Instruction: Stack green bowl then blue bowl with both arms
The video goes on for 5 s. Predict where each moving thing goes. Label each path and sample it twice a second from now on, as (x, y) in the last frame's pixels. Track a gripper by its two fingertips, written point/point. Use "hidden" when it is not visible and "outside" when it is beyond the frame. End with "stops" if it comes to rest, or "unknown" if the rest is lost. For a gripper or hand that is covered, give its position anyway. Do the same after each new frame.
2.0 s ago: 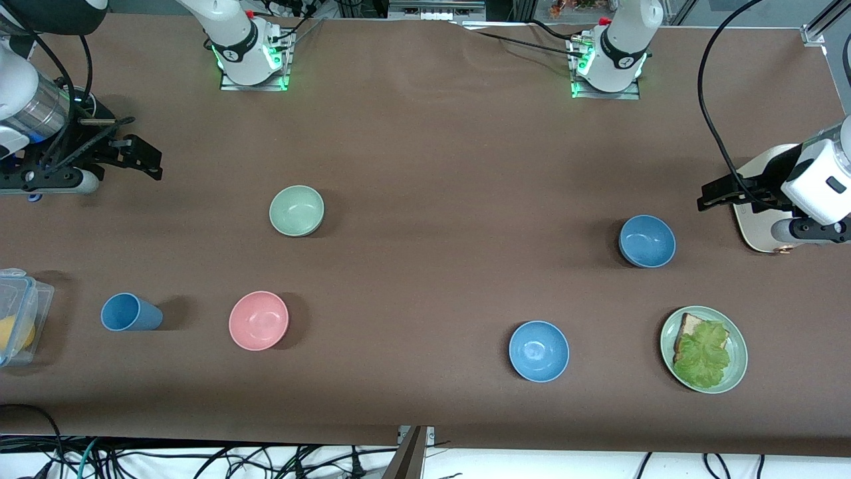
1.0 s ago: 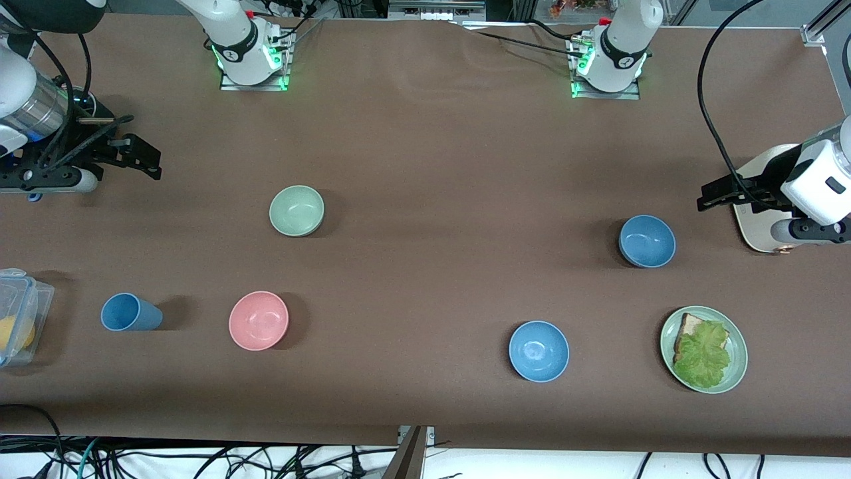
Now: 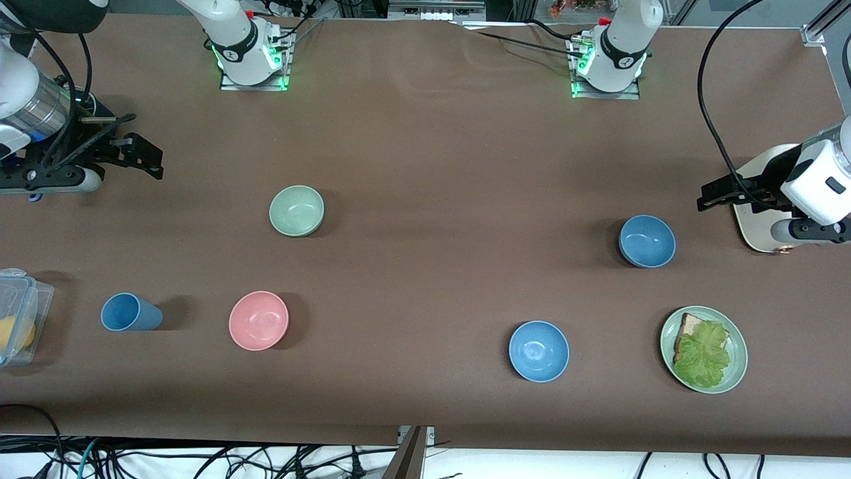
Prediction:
green bowl: (296, 210) (296, 210) (296, 210) (296, 210) (296, 210) (296, 210) (298, 214) (314, 224) (367, 236) (424, 249) (424, 249)
robot's right gripper: (106, 176)/(159, 175) (109, 177)/(161, 174) (113, 177)/(164, 174) (139, 179)/(186, 176) (209, 199)/(247, 196) (249, 220)/(282, 219) (265, 225)/(282, 225) (285, 227)/(287, 227) (352, 233)/(354, 234) (400, 246)/(404, 247) (363, 254)/(391, 264)

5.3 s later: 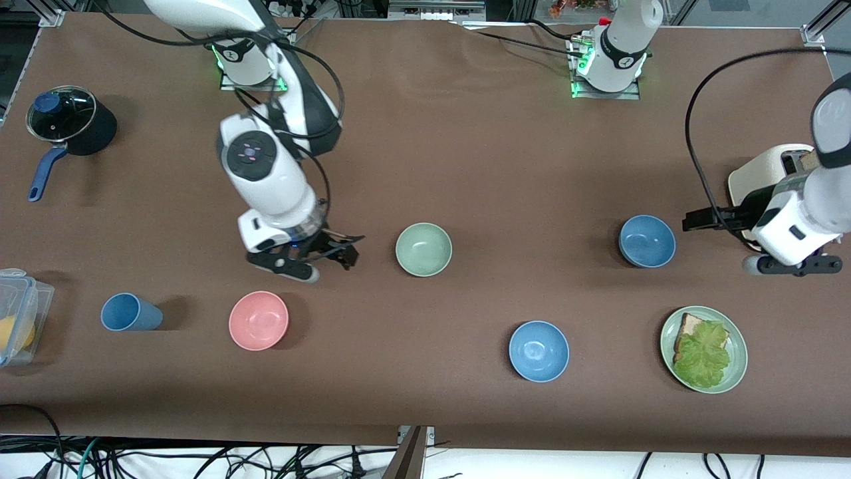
blue bowl: (648, 241) (648, 241) (648, 241) (648, 241) (648, 241) (594, 242) (534, 243) (485, 244) (454, 247) (423, 249) (424, 249)
robot's left gripper: (685, 226)/(730, 226) (668, 255)/(707, 255) (673, 262)/(709, 268) (661, 253)/(692, 258) (655, 247)/(676, 251) (666, 250)/(668, 250) (606, 262)/(608, 262) (487, 237)/(489, 237) (443, 237)/(445, 237) (439, 243)/(450, 242) (443, 250)/(473, 248)
robot's right gripper: (308, 253)/(345, 265) (213, 227)/(257, 236) (154, 187)/(202, 192) (127, 186)/(174, 192) (126, 178)/(173, 183) (118, 177)/(166, 182) (112, 179)/(161, 180) (105, 180)/(156, 181) stops

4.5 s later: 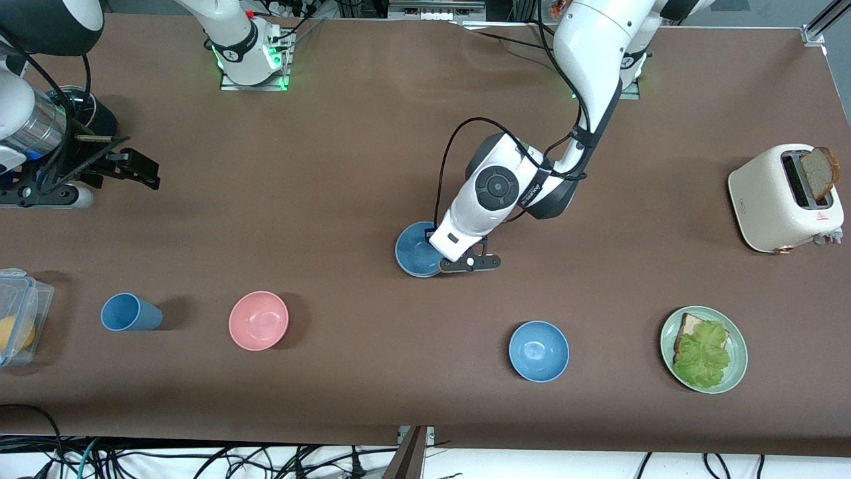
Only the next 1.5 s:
robot's left gripper: (439, 243)/(450, 242) (442, 250)/(471, 248) (535, 239)/(579, 235) (662, 207)/(711, 205)

